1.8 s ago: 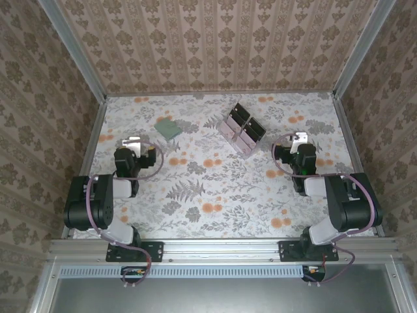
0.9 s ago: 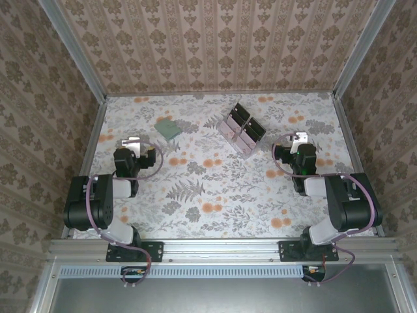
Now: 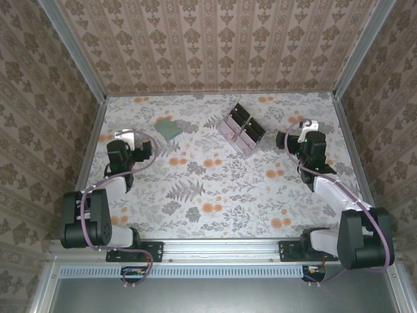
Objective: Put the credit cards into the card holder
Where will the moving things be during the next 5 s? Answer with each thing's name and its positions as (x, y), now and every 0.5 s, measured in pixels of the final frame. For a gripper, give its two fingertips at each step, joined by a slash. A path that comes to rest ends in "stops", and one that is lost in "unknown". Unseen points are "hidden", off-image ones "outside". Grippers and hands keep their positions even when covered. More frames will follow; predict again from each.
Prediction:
clear tiered stand with cards: (241, 130) (241, 130) (241, 130) (242, 130) (246, 130) (255, 130) stops
pale pink credit card: (243, 147) (243, 147) (243, 147) (244, 147) (248, 146) (252, 146) stops
robot's left gripper: (122, 142)/(145, 141) (137, 120)/(159, 117) (175, 119)/(195, 118) (192, 118)/(212, 118) (204, 121)/(224, 121) (221, 122)/(240, 123) (210, 126)/(230, 127) (151, 131)/(167, 118) (151, 137)/(161, 125) (155, 131)/(163, 120) (161, 126)/(165, 121)
robot's right gripper: (283, 132)/(306, 135) (270, 134)/(291, 139) (259, 146)/(281, 151) (258, 141)/(280, 146) (266, 141)/(288, 147) (275, 150)/(297, 158) (275, 143)/(297, 152) (270, 139)/(288, 147) (259, 148)/(273, 154) (255, 150)/(270, 155) (254, 151)/(268, 156)

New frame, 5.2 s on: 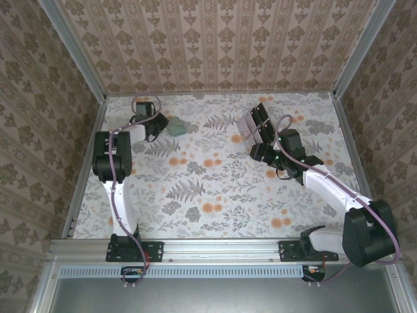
green card holder wallet: (175, 127) (188, 134) (199, 162) (198, 162) (200, 163) (200, 164) (201, 165) (202, 173) (200, 176) (199, 178) (198, 181)
robot's left gripper: (165, 122)/(166, 121) (179, 126)/(179, 126) (191, 152)/(192, 152) (191, 152)/(191, 152) (193, 153)/(193, 153) (193, 153)/(193, 153) (193, 154)/(194, 154) (190, 166)/(195, 164) (186, 170)/(198, 165) (186, 169)/(197, 165) (185, 175)/(186, 174)
robot's right gripper: (253, 151)/(267, 156) (230, 153)/(243, 154) (211, 165)/(223, 163) (205, 165)/(217, 164) (200, 161)/(212, 159) (203, 163)/(208, 162) (219, 165)/(220, 165) (212, 167)/(213, 167) (209, 166)/(209, 166) (209, 166)/(210, 166) (221, 178)/(221, 178)

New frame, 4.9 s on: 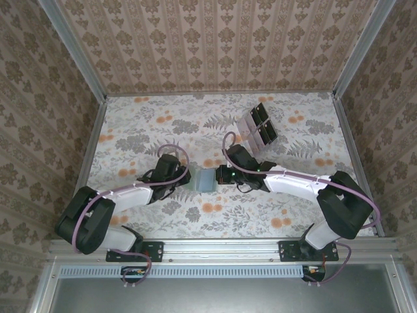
robot's left gripper: (185, 173)/(188, 172) (182, 180)/(182, 180) (174, 183)/(185, 180) (163, 188)/(177, 185) (163, 188)/(175, 186) (164, 188)/(176, 186) (164, 188)/(176, 186) (164, 187)/(175, 185) (164, 187)/(175, 185) (164, 187)/(174, 185) (150, 186)/(161, 182)
robot's right gripper: (217, 175)/(217, 175) (230, 182)/(230, 182) (230, 183)/(233, 183) (228, 180)/(235, 181) (205, 179)/(214, 178) (201, 185)/(211, 184) (202, 185)/(211, 185) (197, 185)/(206, 185) (190, 185)/(199, 186) (186, 182)/(195, 183) (175, 180)/(184, 181)

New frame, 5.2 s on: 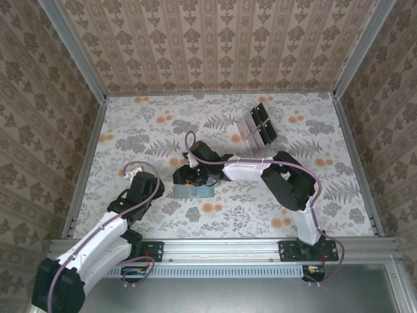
robot's left gripper: (146, 187)/(157, 182) (156, 188)/(169, 183) (167, 183)/(181, 181) (166, 185)/(180, 184) (166, 186)/(180, 184) (166, 186)/(180, 184) (166, 185)/(180, 184) (167, 185)/(181, 184) (166, 186)/(180, 185) stops
robot's right gripper: (174, 181)/(183, 183) (192, 175)/(202, 175) (200, 179)/(210, 179) (198, 182)/(208, 182) (200, 183)/(209, 183) (201, 183)/(210, 183) (201, 183)/(210, 183) (194, 181)/(203, 182) (191, 180)/(200, 182) (188, 180)/(197, 182) (184, 180)/(193, 182)

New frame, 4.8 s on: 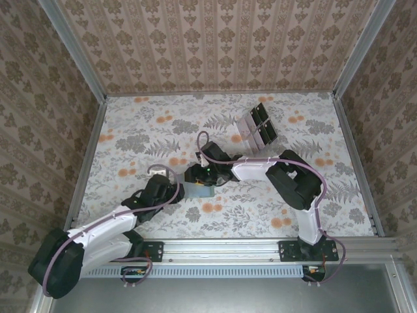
robot's left gripper: (166, 189)/(180, 187) (170, 189)/(184, 187) (171, 189)/(186, 188) (171, 188)/(186, 189) (172, 188)/(187, 188) (161, 185)/(176, 183) (158, 189)/(175, 187) (157, 180)/(179, 176) (160, 180)/(182, 177) stops
robot's right gripper: (185, 180)/(194, 182) (183, 179)/(191, 181) (182, 180)/(191, 182) (185, 174)/(193, 176) (187, 175)/(196, 178) (172, 174)/(180, 176) (191, 151)/(200, 154) (238, 133)/(248, 133) (249, 141)/(256, 139) (251, 144)/(255, 142) (252, 143)/(253, 143)

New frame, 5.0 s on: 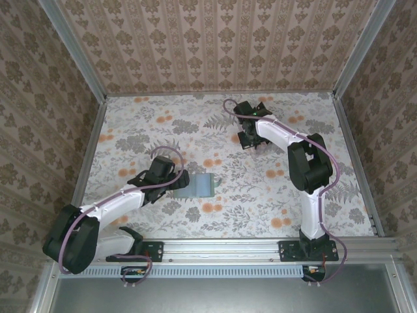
pale pink credit card: (251, 145) (244, 137) (215, 153) (195, 179) (203, 183) (204, 183) (203, 183) (202, 181) (200, 181) stops
robot's left gripper: (162, 179)/(184, 176) (163, 180)/(184, 176) (158, 182)/(180, 179) (152, 183)/(175, 180) (153, 183)/(176, 181) (161, 184)/(183, 185) (158, 185)/(181, 185) (157, 189)/(179, 186) stops
robot's right gripper: (252, 143)/(253, 143) (249, 137)/(250, 137) (211, 159)/(211, 159) (199, 178)/(199, 178) (208, 181)/(208, 181) (207, 180)/(207, 180) (208, 181)/(208, 181) (206, 180)/(206, 180) (201, 177)/(201, 177) stops

